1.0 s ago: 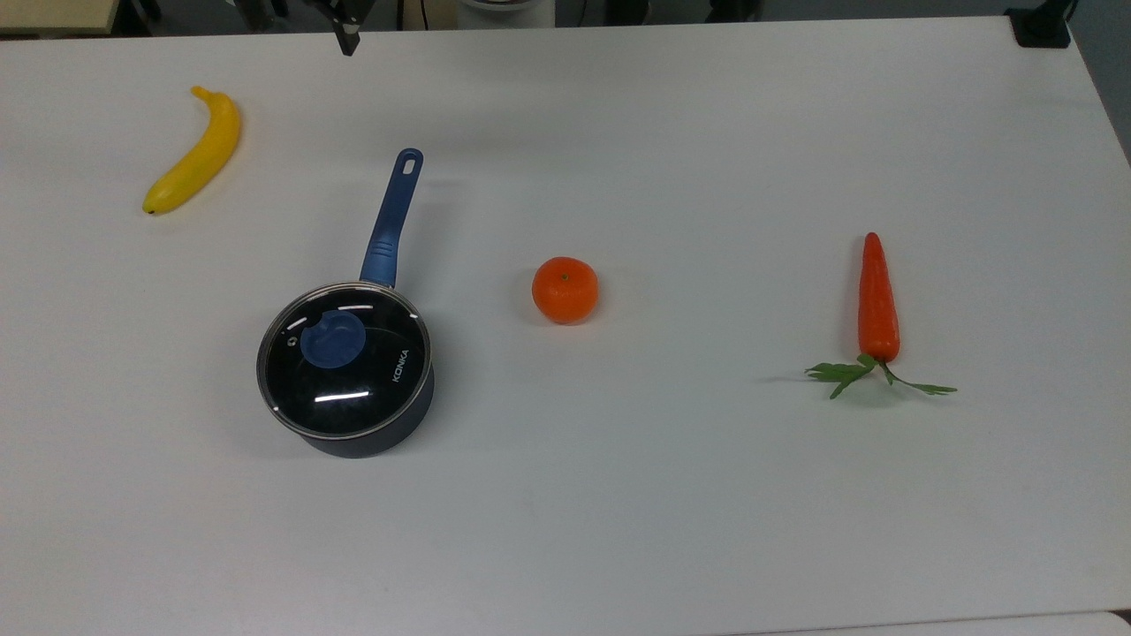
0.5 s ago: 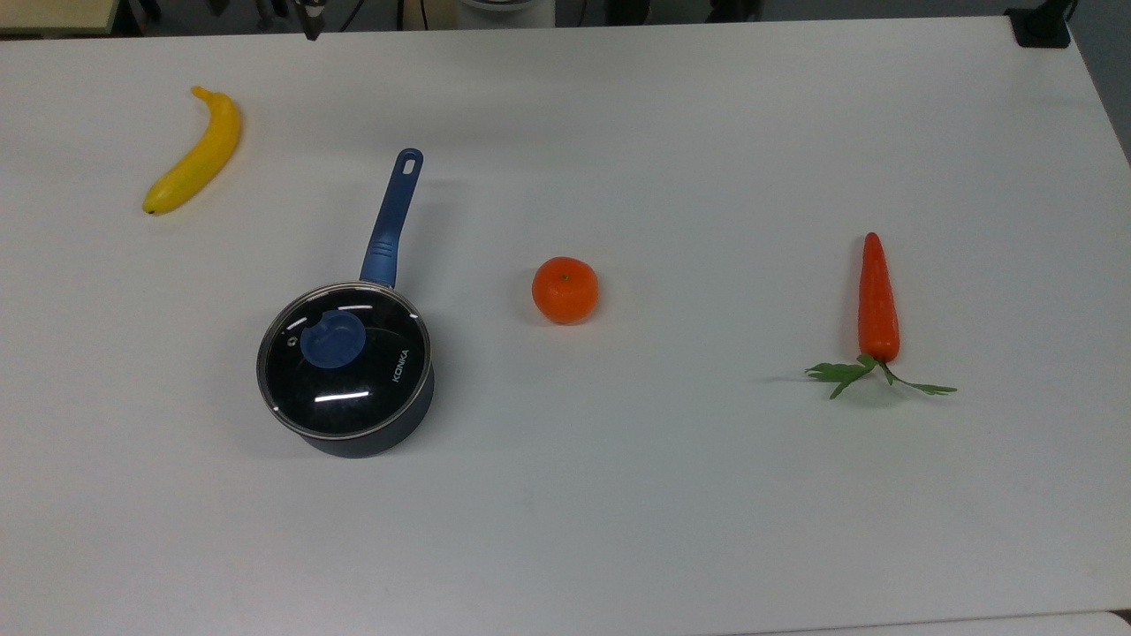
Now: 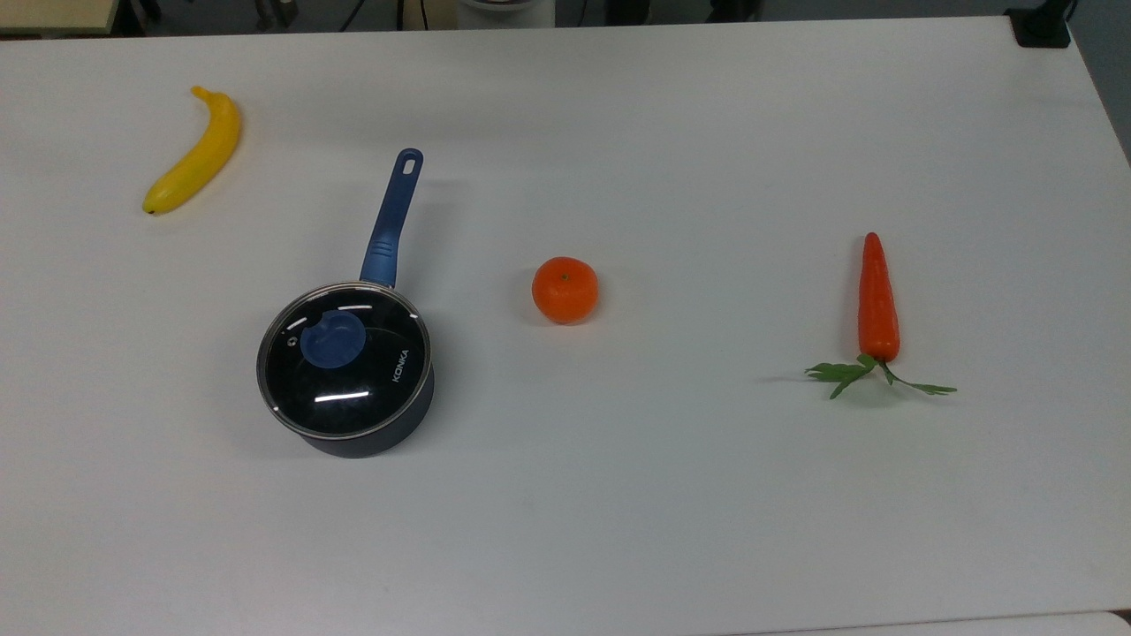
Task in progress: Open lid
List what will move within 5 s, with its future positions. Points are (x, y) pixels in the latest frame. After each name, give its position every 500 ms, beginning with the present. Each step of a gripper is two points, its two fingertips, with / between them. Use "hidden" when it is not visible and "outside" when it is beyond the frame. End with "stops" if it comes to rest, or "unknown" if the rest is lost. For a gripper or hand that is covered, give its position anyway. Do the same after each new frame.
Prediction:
glass lid with blue knob: (345, 360) (345, 360) (345, 360) (345, 360) (345, 360) (345, 360) (345, 360) (345, 360) (340, 360) (323, 350) (269, 290)
gripper: outside/(283, 21) (199, 90)/(267, 131) (229, 253)/(283, 306) (277, 296)/(333, 347) (293, 307)/(353, 355) (309, 315)/(367, 358) (316, 321)/(371, 362) (316, 321)/(366, 362) (319, 328)/(357, 360) (303, 323)/(340, 355) (243, 255)/(281, 288)

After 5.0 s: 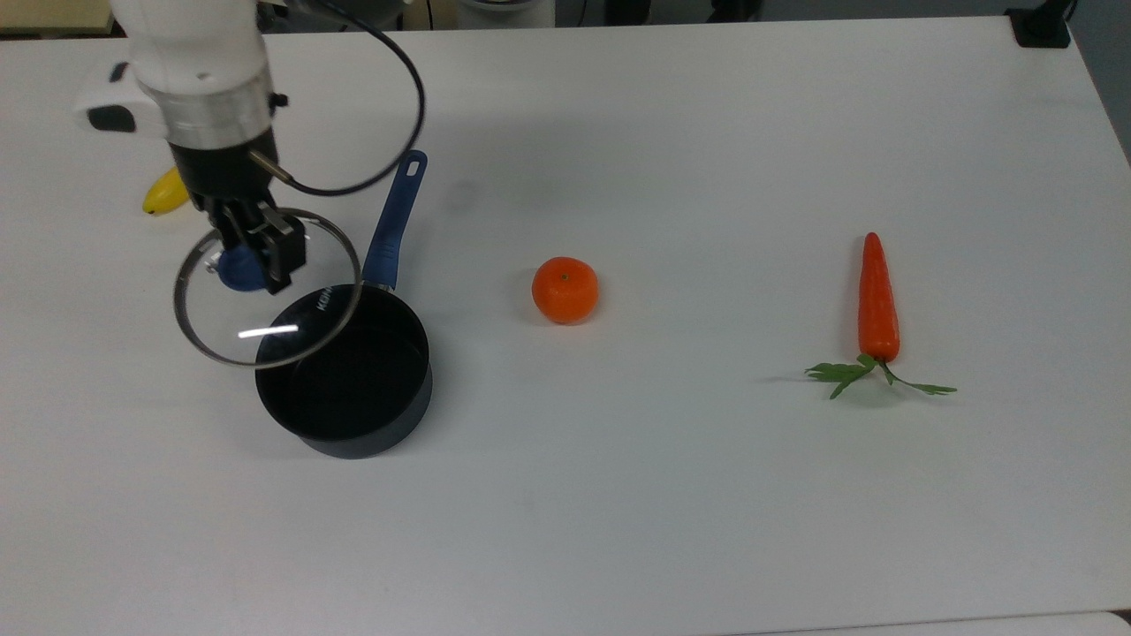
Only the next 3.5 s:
glass lid with blue knob: (267, 288) (175, 223) (168, 249) (188, 268) (195, 274) stops
gripper: (239, 251)/(276, 284) (149, 189)/(181, 220) (146, 216)/(173, 245) (171, 241)/(198, 270) (172, 239)/(202, 274) (148, 216)/(189, 264) (253, 136)/(320, 177) (322, 46)/(409, 72)

